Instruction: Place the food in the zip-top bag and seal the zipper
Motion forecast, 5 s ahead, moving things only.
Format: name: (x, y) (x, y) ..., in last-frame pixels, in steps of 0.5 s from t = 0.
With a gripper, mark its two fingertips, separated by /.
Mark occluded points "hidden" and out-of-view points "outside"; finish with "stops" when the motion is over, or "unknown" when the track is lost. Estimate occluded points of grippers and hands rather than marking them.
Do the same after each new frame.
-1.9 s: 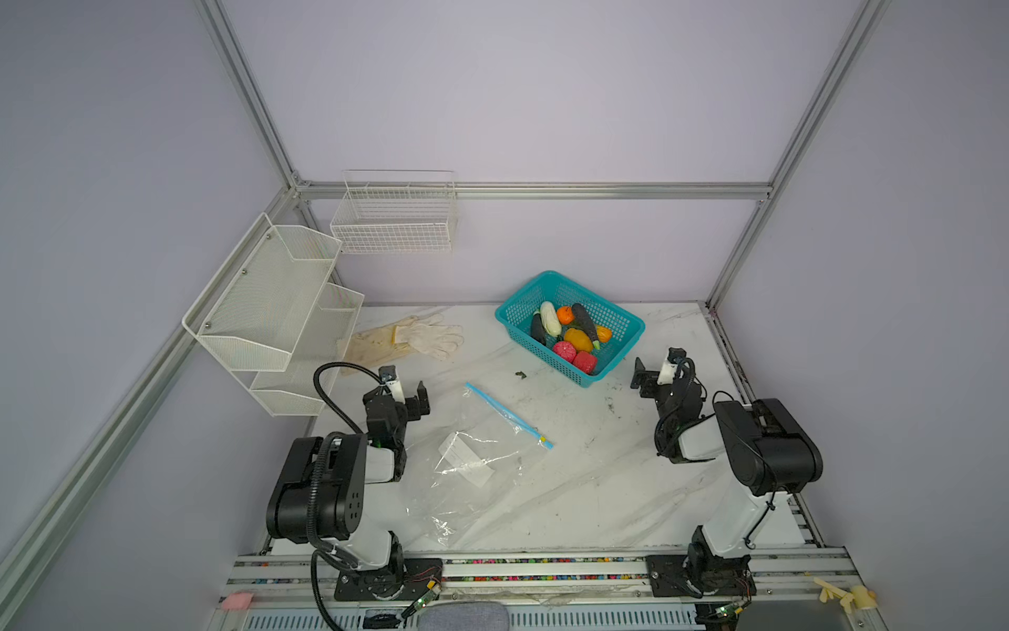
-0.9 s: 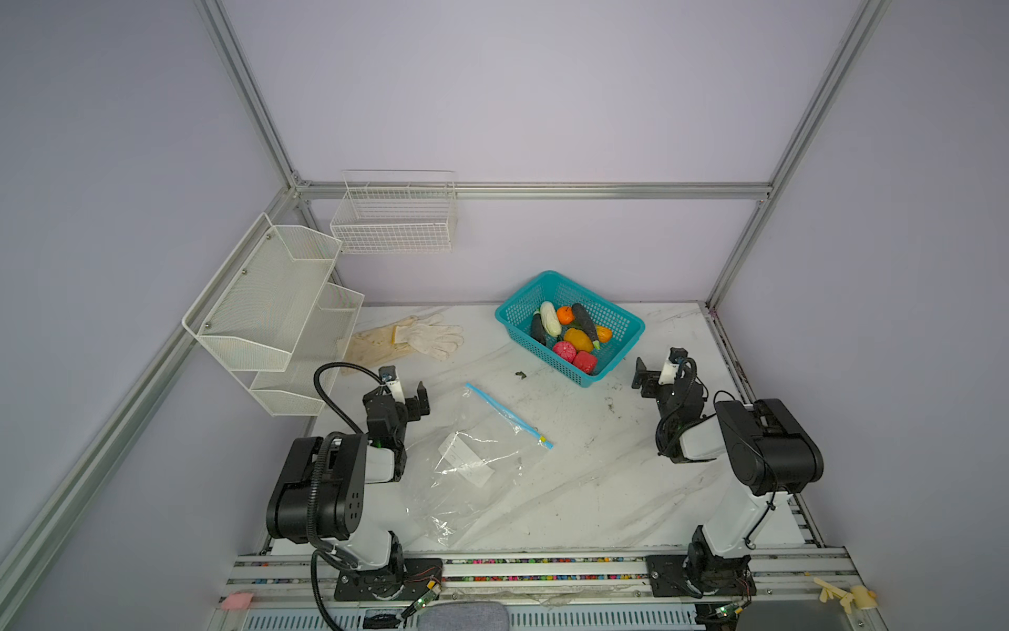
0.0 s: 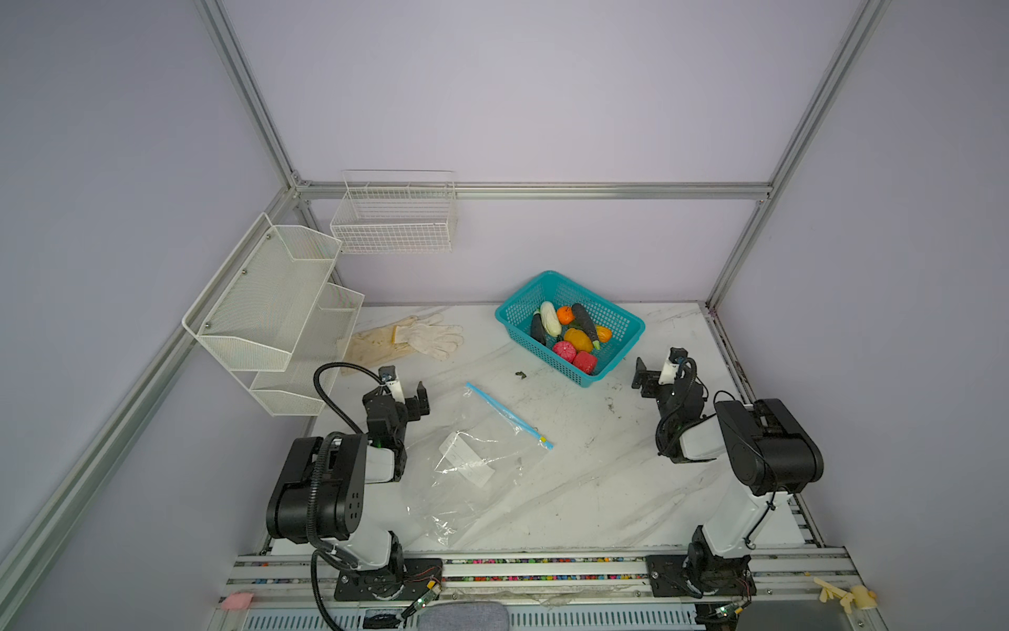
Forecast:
teal plastic basket: (569, 327) (569, 327) (569, 327) (569, 327) (569, 327) (574, 324) (580, 321) (589, 316) (591, 312) stops
dark purple eggplant: (585, 323) (585, 323) (585, 323) (585, 323) (585, 323) (589, 320) (594, 315) (597, 307) (596, 301) stops
robot's left gripper: (382, 388)/(421, 384) (382, 388)/(421, 384) (372, 381)/(413, 375) (428, 369)/(467, 367) (460, 397)/(496, 394) (462, 420)/(497, 413) (454, 441)/(488, 430) (455, 445)/(490, 434) stops
robot's right gripper: (639, 360)/(676, 361) (640, 360)/(676, 362) (668, 330)/(705, 343) (602, 360)/(638, 366) (576, 382)/(612, 382) (584, 376)/(621, 377) (607, 367)/(643, 372) (630, 352)/(665, 364) (637, 339)/(671, 352) (636, 336)/(669, 349) (632, 335)/(665, 347)

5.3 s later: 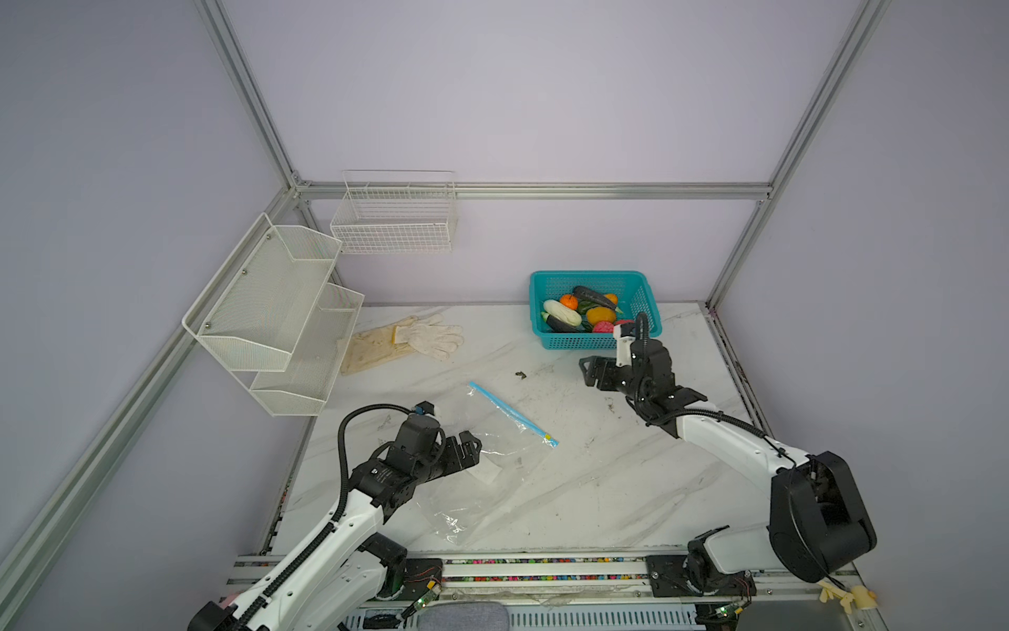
robot's right gripper: (584, 360)/(612, 363) (536, 412)/(551, 408) (524, 416)/(534, 412) (523, 421)/(530, 417) (522, 421)/(529, 418) (518, 401)/(527, 396) (519, 410)/(528, 405) (520, 396)/(531, 390) (516, 405)/(526, 399) (514, 413)/(522, 407) (513, 415)/(515, 414)

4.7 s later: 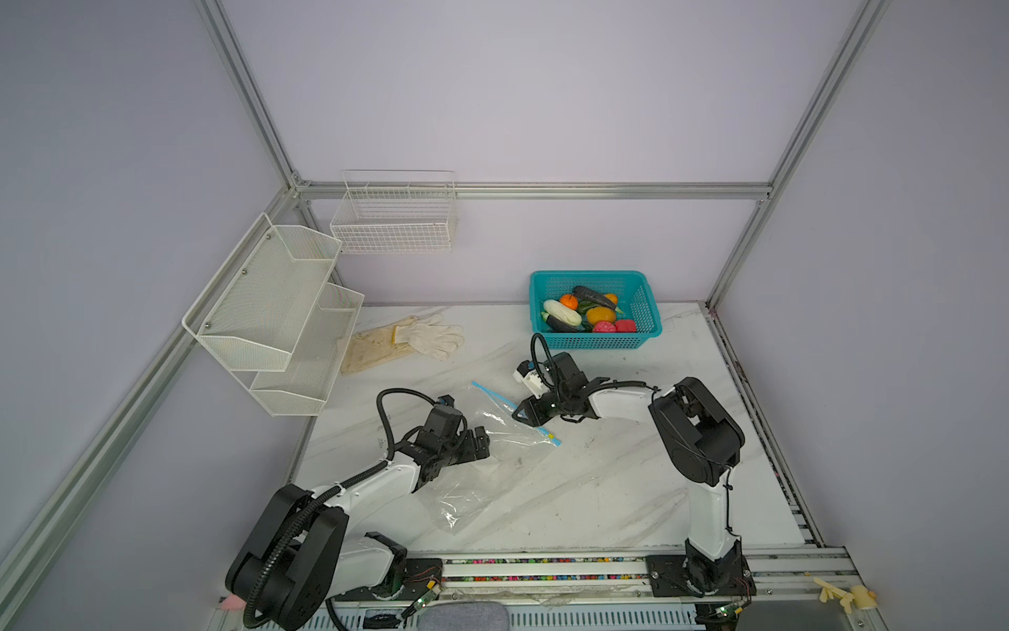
clear zip-top bag with blue zipper: (478, 457) (473, 450) (467, 439) (456, 416) (450, 405) stops
robot's left gripper: (453, 449)/(488, 441) (453, 450)/(488, 442) (454, 431)/(490, 422) (480, 404)/(508, 396) (496, 403)/(510, 399) (501, 399)/(509, 397) stops
robot's right gripper: (513, 417)/(520, 413) (513, 416)/(513, 416) (513, 414)/(513, 414) (511, 405)/(512, 405) (507, 403)/(507, 403) (507, 405)/(507, 405) (504, 404)/(505, 404) (507, 401)/(508, 401) (508, 403)/(511, 403) (501, 401)/(513, 402) (506, 392)/(519, 395)

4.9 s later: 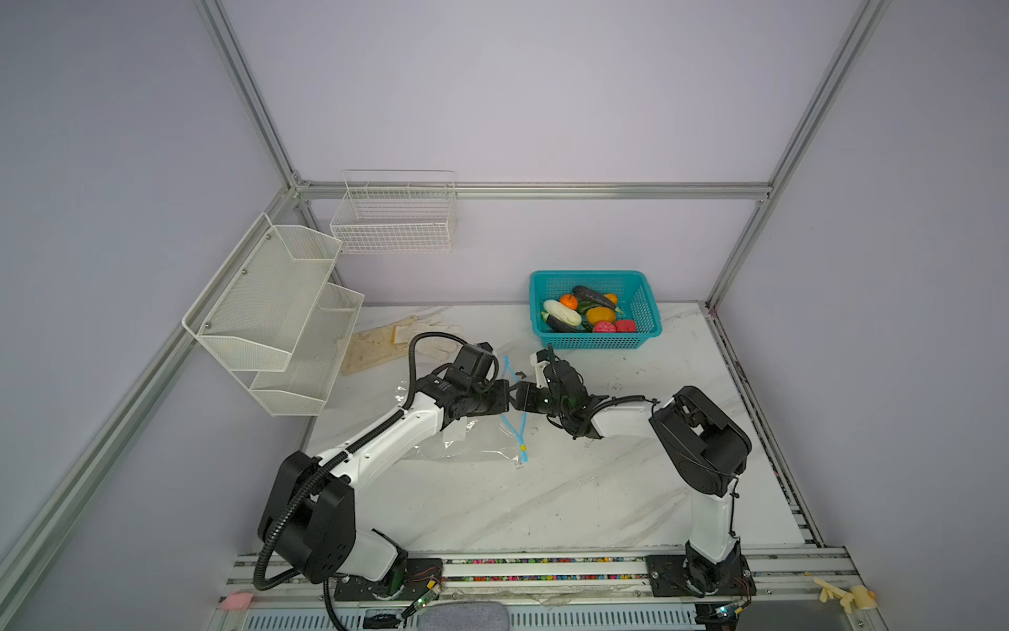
teal plastic basket: (594, 309) (594, 309) (594, 309) (594, 309) (594, 310) (592, 312) (589, 329) (586, 340) stops
clear zip-top bag with blue zipper: (451, 404) (451, 404) (451, 402) (451, 399) (452, 395) (452, 389) (454, 388) stops
dark purple eggplant: (594, 297) (594, 297) (594, 297) (594, 297) (594, 297) (592, 299) (589, 316) (586, 326) stops
robot's right gripper: (505, 392)/(518, 394) (507, 392)/(521, 394) (514, 378)/(531, 379) (563, 322)/(582, 326) (574, 313)/(589, 315) (574, 328)/(587, 328) (568, 349)/(583, 348) (556, 364)/(572, 361) (575, 340)/(594, 337) (577, 334)/(596, 324) (575, 334)/(592, 322)

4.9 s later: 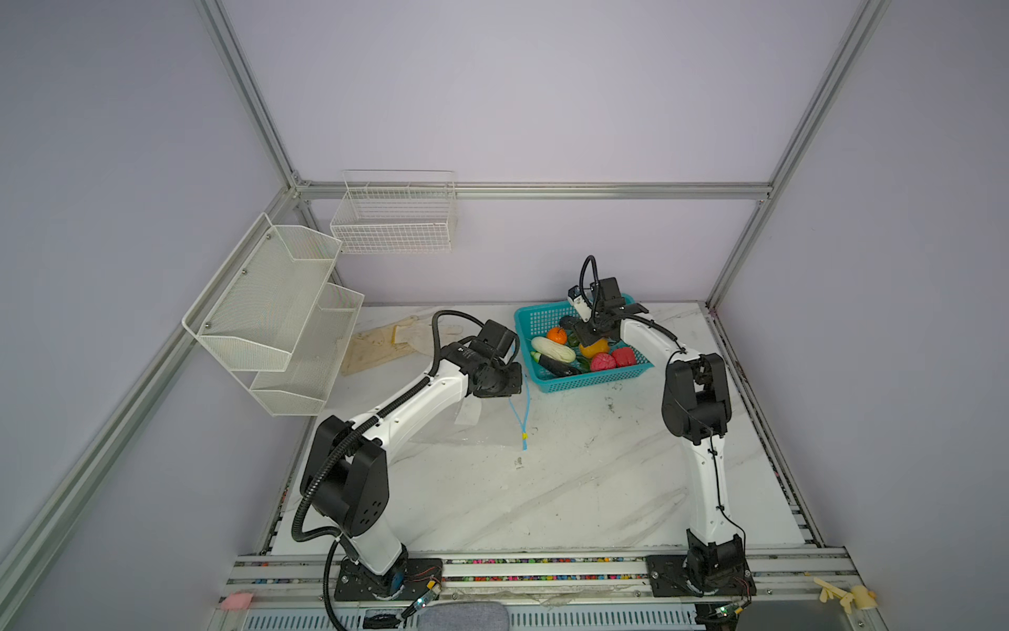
robot's right gripper: (575, 334)/(592, 322) (574, 333)/(591, 320) (575, 335)/(592, 322) (577, 333)/(589, 323) (579, 322)/(590, 313) (581, 325)/(592, 319) (589, 307)/(607, 308) (595, 308)/(607, 319) (594, 308)/(604, 318) stops

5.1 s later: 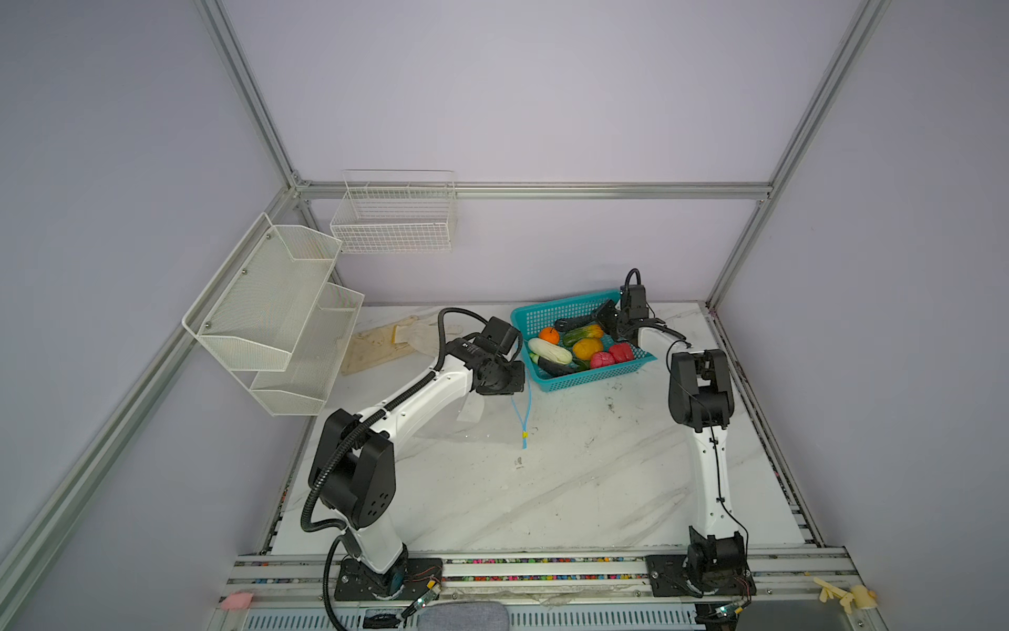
dark purple eggplant: (579, 322) (579, 320) (579, 319) (578, 314) (584, 301) (588, 312) (558, 342) (544, 359) (536, 366) (520, 376) (508, 383)
robot's right gripper: (593, 312)/(597, 317) (589, 306)/(595, 315) (588, 306)/(592, 312) (588, 306)/(591, 311) (598, 281)/(600, 285) (610, 293)/(613, 297) (573, 323)/(577, 325) (552, 341)/(556, 343) (542, 347)/(547, 348) (531, 352)/(541, 354) (529, 347)/(540, 349)

